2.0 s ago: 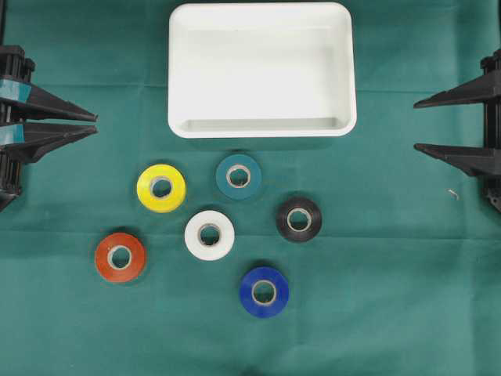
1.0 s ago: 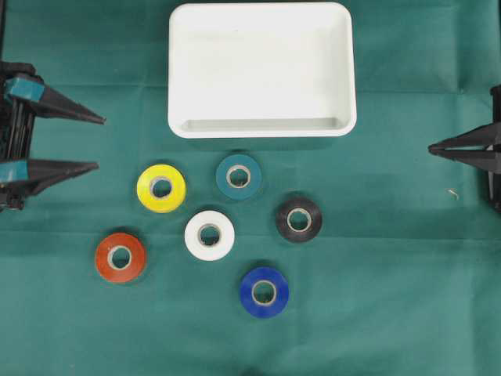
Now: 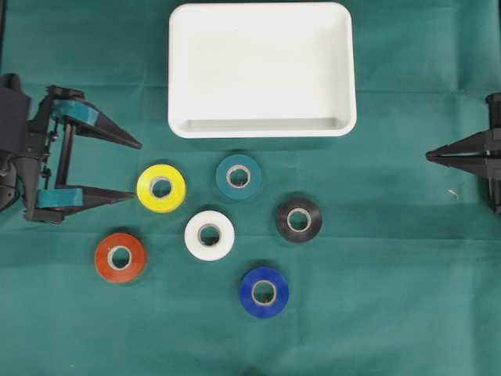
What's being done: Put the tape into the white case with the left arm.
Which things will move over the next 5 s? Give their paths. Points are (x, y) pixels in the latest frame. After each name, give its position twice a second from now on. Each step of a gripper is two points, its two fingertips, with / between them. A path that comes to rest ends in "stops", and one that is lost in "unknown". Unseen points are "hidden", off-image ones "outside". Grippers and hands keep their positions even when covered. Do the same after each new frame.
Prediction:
teal tape roll: (239, 176) (239, 176) (239, 176) (239, 176) (239, 176) (239, 176) (239, 176) (239, 176) (237, 177) (240, 178) (250, 163)
robot's left gripper: (138, 139)/(128, 202) (164, 156)/(159, 213) (187, 174)/(181, 228) (190, 177)/(184, 231) (219, 182)/(214, 236) (232, 171)/(229, 223) (238, 168)/(236, 218) (240, 166)/(240, 214) (240, 183)/(241, 195) (244, 189)/(243, 201) (245, 176)/(245, 189)

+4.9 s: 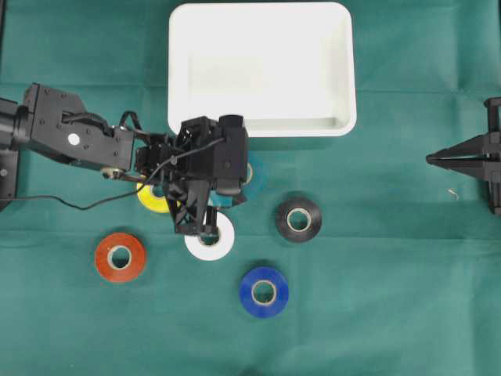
teal tape roll: (243, 173) (275, 126) (303, 99) (313, 95) stops
robot's left gripper: (245, 184)/(244, 197) (269, 131)/(269, 145) (312, 106)/(313, 119) (319, 104)/(320, 117) (317, 90)/(318, 133) (318, 91)/(318, 134) (273, 112)/(271, 158) (221, 125)/(217, 173) (172, 135)/(166, 184) (160, 140)/(153, 189) (154, 160)/(143, 208)

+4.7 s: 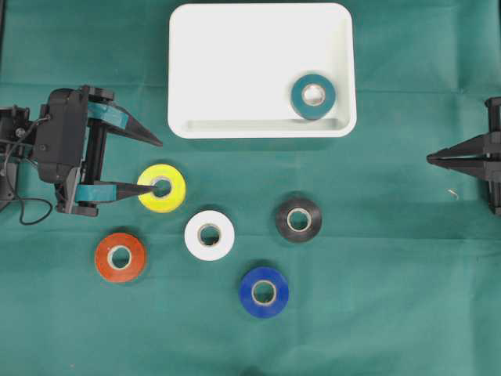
yellow tape roll: (161, 188) (161, 188) (161, 188) (162, 188) (163, 189) (166, 191) (174, 190) (185, 161) (198, 118) (207, 93) (210, 97)
robot's left gripper: (159, 141)/(153, 189) (145, 172)/(133, 218) (146, 177)/(134, 221) (167, 187)/(156, 227) (170, 192)/(160, 227) (168, 203)/(164, 216) (175, 202)/(171, 216) (186, 175)/(183, 189) (204, 109)/(203, 123) (214, 100)/(213, 114) (214, 97)/(213, 117)

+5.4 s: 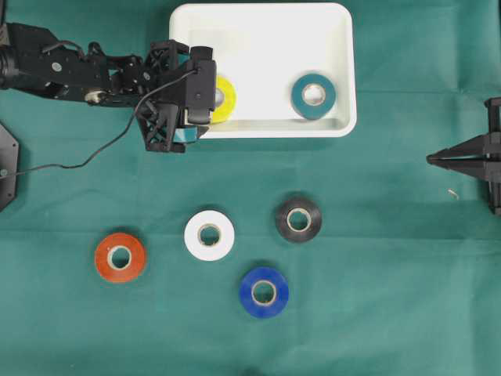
robot's left gripper: (209, 87)/(207, 132) (201, 95)/(198, 142) (172, 113)/(169, 163) (147, 144)/(139, 195) (135, 146)/(126, 197) (135, 145)/(126, 197) (144, 151)/(135, 201) (184, 178)/(172, 227) (235, 196)/(223, 245) (261, 218)/(247, 265) (272, 238)/(261, 286)

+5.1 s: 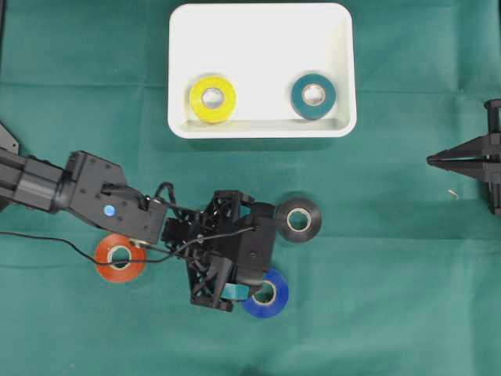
blue tape roll: (264, 292) (264, 292) (264, 292) (262, 291) (262, 291) (262, 280) (255, 232) (241, 157) (227, 82) (217, 55) (216, 56)
robot's left gripper: (270, 242)/(261, 290) (270, 248)/(266, 295) (268, 249)/(264, 294) (268, 263)/(266, 282) (267, 265)/(264, 279) (269, 264)/(266, 279) (271, 199)/(269, 213) (260, 113)/(260, 127) (229, 57)/(231, 70) (216, 29)/(218, 43) (215, 31)/(218, 44)

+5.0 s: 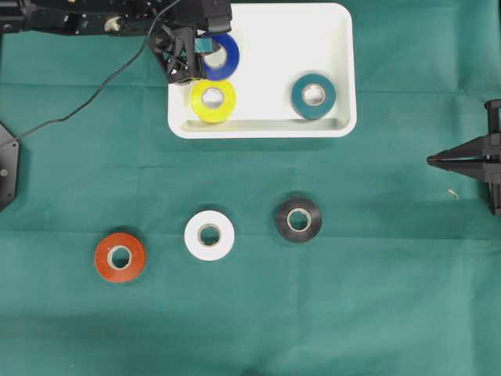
robot's left gripper: (215, 31)/(218, 44) (203, 19)/(212, 68) (183, 35)/(189, 88) (149, 71)/(152, 129) (110, 104)/(108, 164) (100, 112)/(97, 171) (99, 138)/(89, 195) (96, 172)/(82, 218) (114, 203)/(99, 245) (130, 210)/(116, 251) (137, 216)/(123, 257)

